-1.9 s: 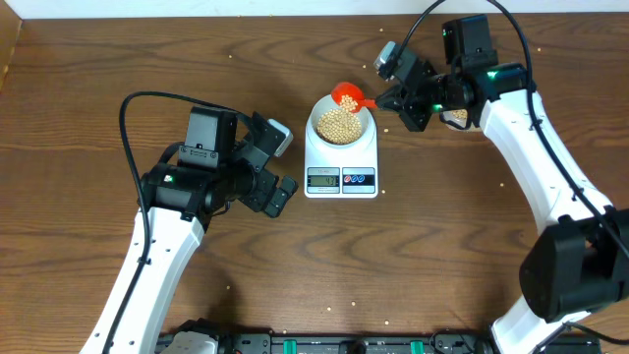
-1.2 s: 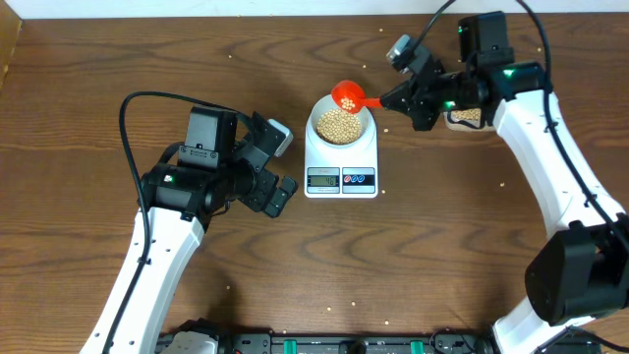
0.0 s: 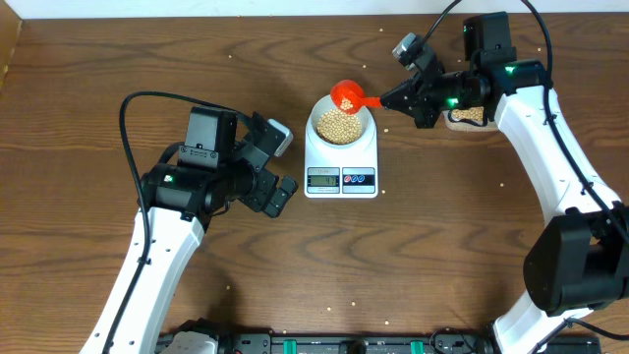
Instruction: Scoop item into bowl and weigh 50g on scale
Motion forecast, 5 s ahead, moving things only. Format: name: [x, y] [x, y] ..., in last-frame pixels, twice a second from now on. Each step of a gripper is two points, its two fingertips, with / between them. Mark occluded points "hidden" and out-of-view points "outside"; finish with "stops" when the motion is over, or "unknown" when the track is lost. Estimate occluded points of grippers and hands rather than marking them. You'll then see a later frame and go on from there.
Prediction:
red plastic scoop: [355, 97] [354, 102] [356, 106] [355, 104] [357, 97] [359, 90] [396, 82] [450, 75] hidden hidden [496, 103]
robot's right gripper: [383, 100]/[383, 100] [373, 109]/[373, 109] [371, 110]/[371, 110] [373, 107]/[373, 107] [384, 96]/[384, 96] [388, 93]/[388, 93] [400, 88]/[400, 88] [500, 103]/[500, 103] [515, 105]/[515, 105] [508, 101]/[508, 101] [494, 101]/[494, 101]

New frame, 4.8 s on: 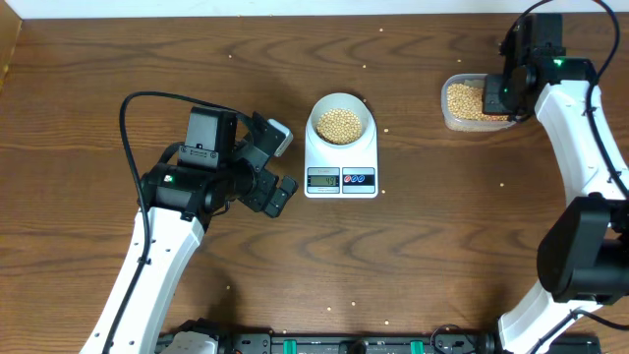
red plastic scoop: [497, 104] [494, 101] [491, 98] [487, 95] [485, 91] [483, 87] [485, 92] [484, 94] stops
robot's right gripper: [499, 102]/[499, 102] [485, 98]/[485, 98] [489, 98]/[489, 98] [493, 98]/[493, 98] [497, 94]/[497, 94] [494, 90]/[494, 90] [496, 96]/[496, 96] stops

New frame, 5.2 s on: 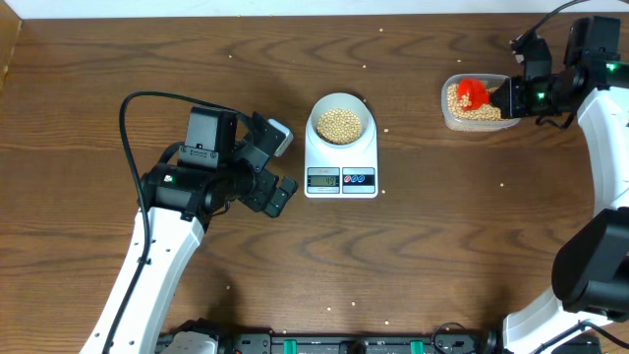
red plastic scoop: [480, 95] [483, 95] [431, 82] [366, 65] [358, 75] [351, 85] [366, 81] [380, 77] [367, 92] [363, 98] [372, 91]
robot's right gripper: [492, 99]/[492, 99] [497, 101]/[497, 101] [459, 65]/[459, 65] [385, 73]/[385, 73] [373, 91]/[373, 91] [372, 92]/[372, 92] [384, 86]/[384, 86] [404, 80]/[404, 80] [380, 103]/[380, 103] [382, 101]/[382, 101] [397, 93]/[397, 93]

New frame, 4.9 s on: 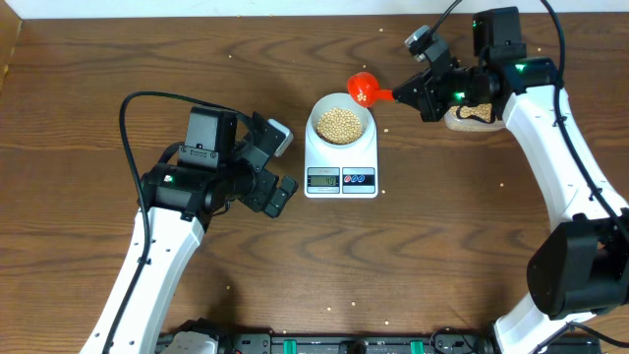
red plastic scoop: [371, 91] [374, 88] [407, 77] [481, 85] [517, 85] hidden hidden [467, 111] [464, 118] [465, 116] [450, 134]
robot's right gripper: [396, 94]/[396, 94] [397, 91]/[397, 91] [449, 82]/[449, 82] [508, 91]/[508, 91] [520, 90]/[520, 90] [521, 89]/[521, 89] [482, 76]/[482, 76] [438, 92]/[479, 81] [432, 114]/[472, 106] [435, 125]/[475, 102] [437, 139]/[472, 102]

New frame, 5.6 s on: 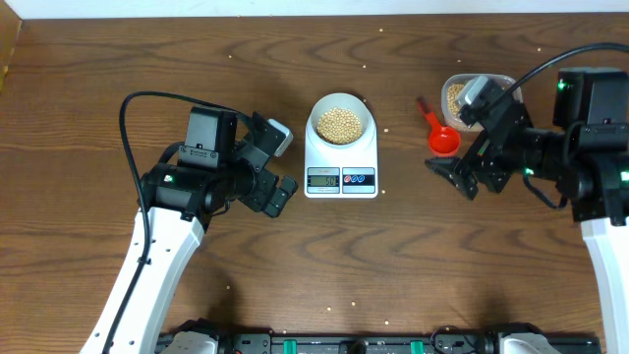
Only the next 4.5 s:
robot's right gripper: [427, 163]/[461, 116] [424, 203]/[460, 155] [424, 236]/[470, 198] [451, 201]/[506, 188] [458, 200]/[512, 195] stops

